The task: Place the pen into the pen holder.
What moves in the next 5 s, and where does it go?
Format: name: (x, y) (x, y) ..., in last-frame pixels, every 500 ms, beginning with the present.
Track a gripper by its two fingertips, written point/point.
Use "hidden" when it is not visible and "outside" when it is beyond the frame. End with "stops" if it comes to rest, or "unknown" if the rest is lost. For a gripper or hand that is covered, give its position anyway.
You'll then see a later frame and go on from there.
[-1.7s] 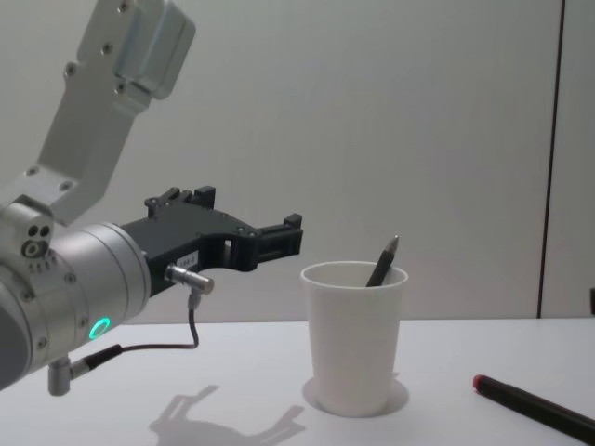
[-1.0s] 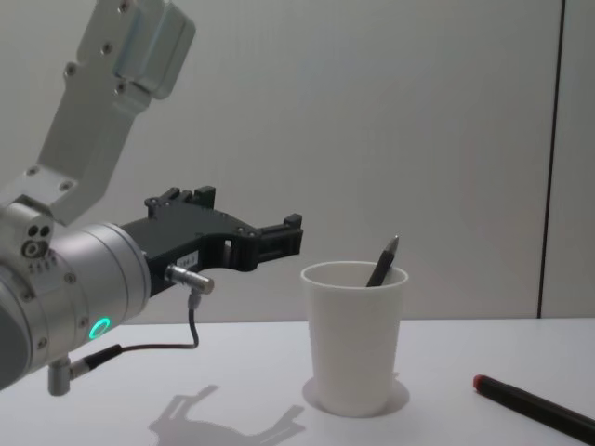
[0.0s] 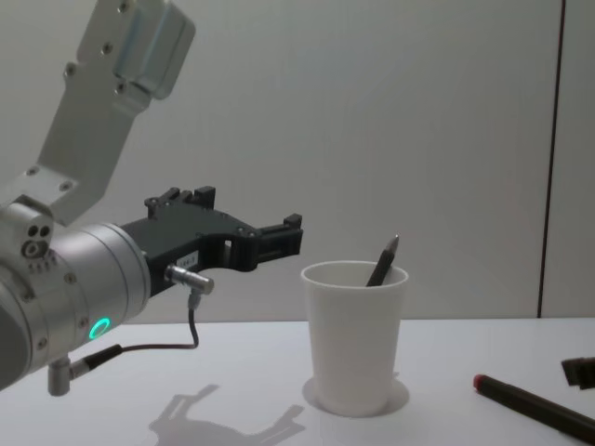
black marker with red ends: (549, 413) (549, 413) (549, 413) (549, 413) (549, 413) (549, 413) (549, 413) (551, 413) (555, 414) (562, 413) (565, 410)
right gripper: (569, 373)/(593, 349) (551, 392)/(593, 365) (534, 411)/(593, 381) (524, 416)/(591, 385) (515, 422)/(587, 389) (511, 422)/(579, 394) (509, 423)/(572, 398) (513, 422)/(566, 402) (525, 420)/(565, 403) (549, 415)/(581, 402) (557, 416)/(585, 403)

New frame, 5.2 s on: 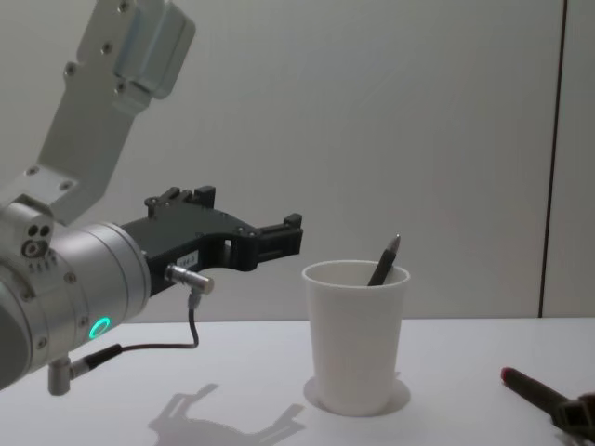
black marker with red ends: (565, 410) (568, 410) (559, 389) (544, 327) (526, 244) (490, 153) (414, 108) (373, 125) (365, 150) (360, 165) (345, 184)
right gripper: (559, 416)/(586, 404) (565, 415)/(587, 405) (556, 395)/(578, 385) (540, 332)/(564, 323) (519, 246)/(544, 238) (480, 153)/(506, 144) (405, 109)/(432, 101) (363, 127)/(390, 120) (356, 153)/(381, 145) (351, 166)/(375, 158) (336, 185)/(359, 177)

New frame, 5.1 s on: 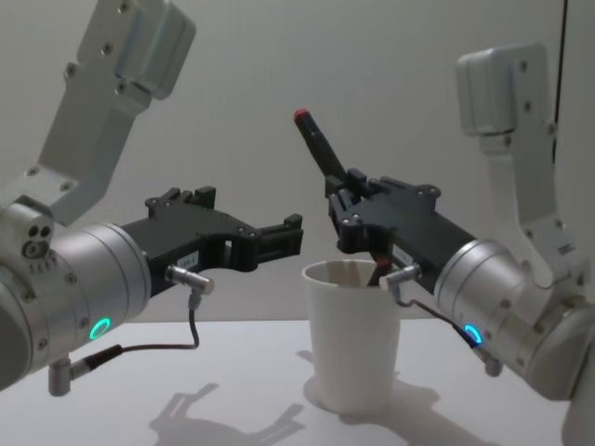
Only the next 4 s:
black marker with red ends: (342, 188) (334, 241) (332, 308) stops
right gripper: (333, 189)/(356, 181) (317, 201)/(350, 191) (300, 208)/(360, 190) (313, 200)/(391, 180) (363, 172)/(444, 157) (411, 167)/(494, 156) (469, 211)/(554, 198) (509, 244)/(591, 229) (516, 251)/(593, 236)

